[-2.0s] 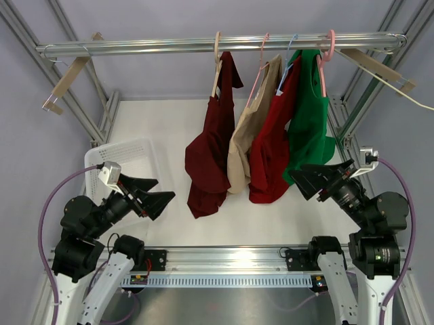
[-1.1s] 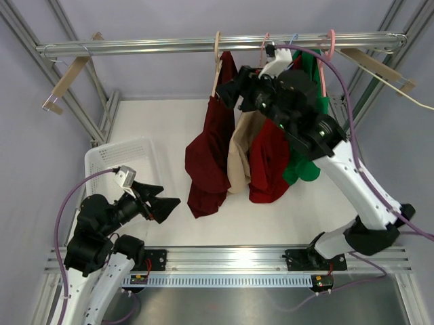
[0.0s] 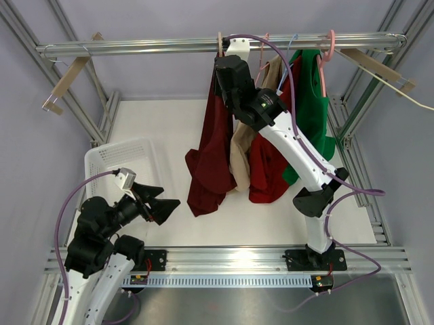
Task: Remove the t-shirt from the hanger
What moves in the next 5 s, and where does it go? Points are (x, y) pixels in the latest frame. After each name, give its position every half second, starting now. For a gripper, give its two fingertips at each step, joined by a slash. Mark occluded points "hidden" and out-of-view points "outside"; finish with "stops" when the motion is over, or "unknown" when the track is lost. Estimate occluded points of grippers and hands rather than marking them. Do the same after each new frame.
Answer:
maroon t-shirt: (212, 150) (214, 148) (214, 134) (216, 139) (214, 143) (217, 147) (217, 153) (213, 146) (231, 136) (229, 154) (230, 166)
beige plastic hanger: (220, 80) (222, 77) (224, 72) (229, 92) (223, 113) (226, 107) (229, 108) (232, 116) (281, 131) (282, 163) (284, 178)
robot's left gripper: (164, 189)/(179, 200) (164, 189)/(179, 200) (168, 188)/(183, 198) (172, 184)/(186, 195) (195, 179)/(204, 197) (216, 181)/(234, 200) (233, 208)/(233, 208) (229, 224)/(229, 225) (220, 208)/(220, 208) (203, 160)/(209, 165) (211, 147)/(215, 150)
robot's right gripper: (220, 79)/(229, 79) (224, 77)/(225, 77) (226, 69)/(227, 69) (232, 85)/(233, 85) (220, 104)/(221, 104) (225, 102)/(226, 102) (228, 100)/(229, 100) (228, 99)/(229, 99) (281, 116)/(282, 116) (284, 152)/(284, 151) (289, 171)/(289, 170)

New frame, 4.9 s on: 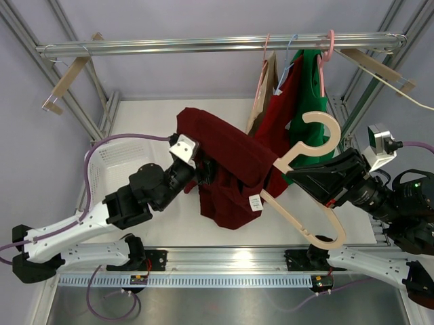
maroon t-shirt: (229, 167) (197, 153) (110, 124) (131, 157) (139, 176) (136, 184) (133, 187) stops
beige plastic hanger: (281, 176) (296, 189) (288, 203) (271, 200) (253, 188) (235, 169) (198, 132) (180, 103) (176, 89) (173, 86) (178, 83)
robot's left gripper: (205, 143)/(221, 154) (176, 121)/(177, 121) (87, 74)/(87, 74) (113, 131)/(114, 131) (99, 162)/(100, 162) (82, 179)/(109, 165) (102, 173)/(128, 165) (153, 193)/(172, 199) (158, 190)/(176, 199) stops
robot's right gripper: (286, 170)/(286, 169) (311, 185)/(311, 184) (300, 199)/(300, 198) (275, 193)/(275, 192) (262, 185)/(263, 185) (238, 159)/(238, 158) (196, 119)/(197, 119) (170, 91)/(171, 91) (171, 75)/(172, 75) (171, 77)/(172, 77) (167, 91)/(185, 87)

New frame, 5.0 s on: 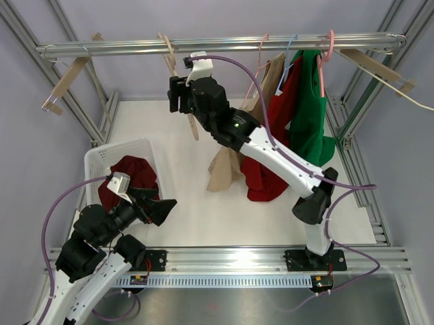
tan t-shirt: (243, 133) (243, 133) (242, 133) (240, 138) (238, 134) (231, 151) (229, 155) (228, 154) (227, 166) (224, 166) (224, 170)
pink wire hanger: (258, 81) (258, 81) (257, 81) (254, 81) (254, 76) (239, 118) (236, 126) (237, 122) (232, 130) (275, 147) (292, 165)
robot's left gripper: (158, 190)/(176, 199) (158, 190)/(176, 199) (159, 190)/(176, 199) (159, 190)/(176, 199) (172, 186)/(187, 197) (192, 190)/(204, 206) (223, 203)/(239, 225) (241, 214)/(241, 214) (233, 247)/(233, 248) (229, 235)/(229, 235) (197, 163)/(223, 176)
robot's right gripper: (170, 92)/(189, 89) (245, 78)/(254, 79) (253, 82)/(264, 84) (250, 84)/(250, 84) (251, 79)/(251, 79) (231, 128)/(231, 128) (235, 123)/(235, 123) (235, 124)/(235, 124) (224, 117)/(224, 117) (278, 138)/(278, 138) (305, 165)/(305, 165)

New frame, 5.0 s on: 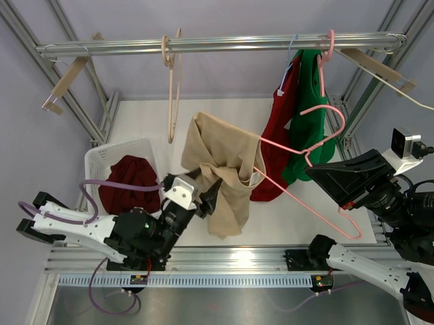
tan t-shirt: (224, 169) (235, 179) (225, 191) (113, 149) (115, 163) (138, 188) (145, 191) stops
pink wire hanger: (292, 165) (304, 179) (313, 197) (321, 194) (286, 186) (273, 176) (234, 125) (220, 89) (212, 90) (204, 87) (198, 81)
robot's left gripper: (202, 168)/(221, 179) (220, 148)/(221, 149) (197, 137)/(198, 138) (69, 67)/(70, 67) (82, 104)/(82, 104) (116, 153)/(117, 153) (128, 165)/(129, 165) (123, 170)/(123, 170) (121, 190)/(123, 189) (109, 193)/(124, 176) (104, 185)/(123, 167)
robot's right gripper: (305, 164)/(305, 164) (317, 181)/(317, 181) (327, 195)/(327, 195) (345, 197)/(345, 197) (294, 182)/(294, 182) (275, 171)/(275, 171) (220, 113)/(220, 113) (215, 78)/(215, 78) (206, 81)/(206, 81) (201, 87)/(211, 88) (218, 102)/(236, 100)

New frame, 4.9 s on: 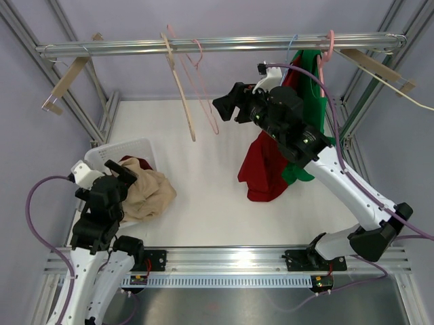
tan t-shirt: (144, 192) (143, 192) (142, 192) (141, 192) (135, 192) (129, 190) (128, 189) (125, 187) stops
pink wire hanger: (197, 81) (201, 79) (201, 79) (201, 79) (203, 81) (204, 83) stops
red t-shirt: (271, 145) (271, 145) (271, 145) (271, 145) (271, 145) (271, 145) (271, 145) (271, 145) (271, 145) (272, 143) (271, 133)
robot's left gripper: (105, 186)/(124, 168) (119, 190)/(142, 178) (135, 202)/(157, 194) (149, 197)/(150, 197) (120, 171)/(121, 170) (102, 183)/(122, 166) (114, 176)/(133, 161) (154, 167)/(170, 171) (182, 175)/(198, 185) (204, 182)/(225, 196) (210, 184)/(231, 199)
robot's right gripper: (215, 101)/(234, 99) (227, 117)/(245, 114) (224, 121)/(240, 118) (224, 123)/(239, 120) (229, 123)/(244, 119) (242, 126)/(256, 120) (266, 115)/(271, 114) (272, 80)/(287, 83) (277, 77)/(287, 79) (284, 79)/(284, 79) (287, 71)/(287, 71)

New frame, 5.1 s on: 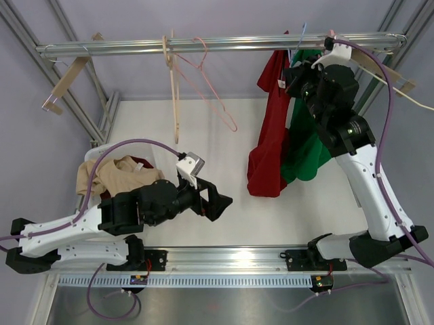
red t-shirt: (271, 131) (267, 160) (265, 153) (266, 149) (265, 135) (273, 148) (261, 158) (262, 156) (204, 131) (112, 135) (107, 157)
blue wire hanger: (288, 73) (281, 126) (280, 121) (278, 108) (292, 110) (330, 157) (327, 179) (332, 190) (351, 207) (341, 199) (337, 194)
robot's left gripper: (210, 184)/(231, 198) (235, 195)/(256, 213) (268, 198)/(282, 212) (278, 222)/(278, 222) (259, 235)/(259, 235) (241, 184)/(241, 185) (237, 132)/(266, 149) (250, 128)/(250, 128) (177, 97)/(178, 97) (86, 70)/(87, 70) (64, 117)/(65, 117)
robot's right gripper: (287, 71)/(287, 71) (282, 120)/(282, 120) (281, 119)/(281, 119) (279, 101)/(279, 101) (287, 83)/(287, 83) (336, 151)/(336, 151) (331, 176)/(331, 176) (338, 192)/(338, 192) (357, 212)/(357, 212) (344, 197)/(344, 197) (336, 189)/(336, 189)

